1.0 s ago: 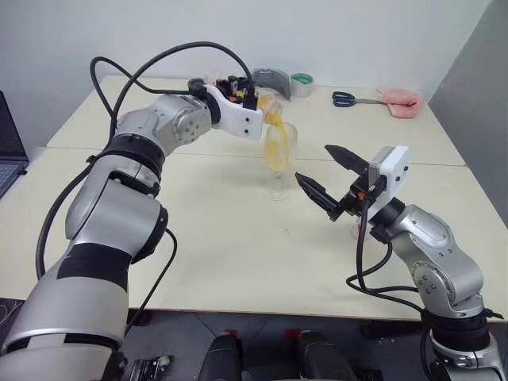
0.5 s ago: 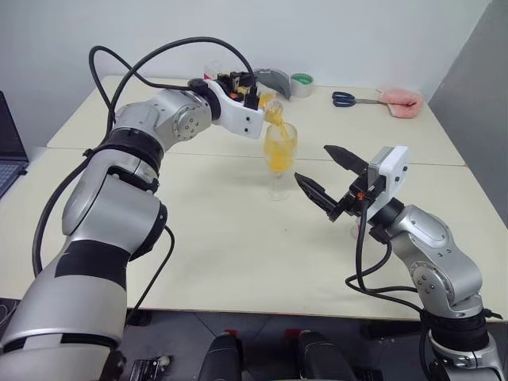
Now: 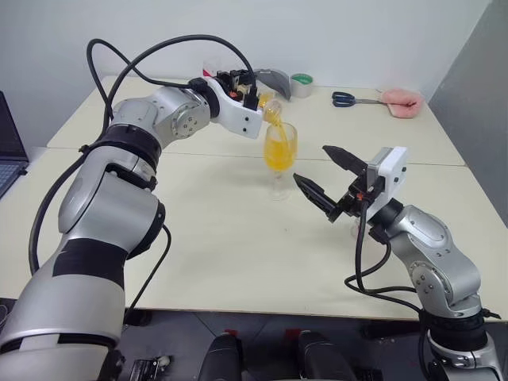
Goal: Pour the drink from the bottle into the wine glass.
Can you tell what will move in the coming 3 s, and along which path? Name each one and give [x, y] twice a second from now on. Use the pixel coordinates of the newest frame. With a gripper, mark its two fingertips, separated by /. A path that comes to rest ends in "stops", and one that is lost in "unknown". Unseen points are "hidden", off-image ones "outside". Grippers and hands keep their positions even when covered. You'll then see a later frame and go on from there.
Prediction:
clear plastic juice bottle: [238, 86] [238, 83] [242, 90] [197, 113] [179, 132] [183, 152] [185, 164]
left gripper: [245, 72]/[236, 97] [245, 70]/[236, 94] [236, 69]/[240, 98] [184, 104]/[208, 111] [161, 129]/[196, 128] [163, 152]/[207, 151] [161, 175]/[211, 173]
right gripper: [293, 174]/[322, 147] [292, 175]/[321, 148] [292, 175]/[321, 148] [293, 212]/[314, 178] [292, 227]/[311, 191] [291, 223]/[311, 191] [294, 229]/[317, 202]

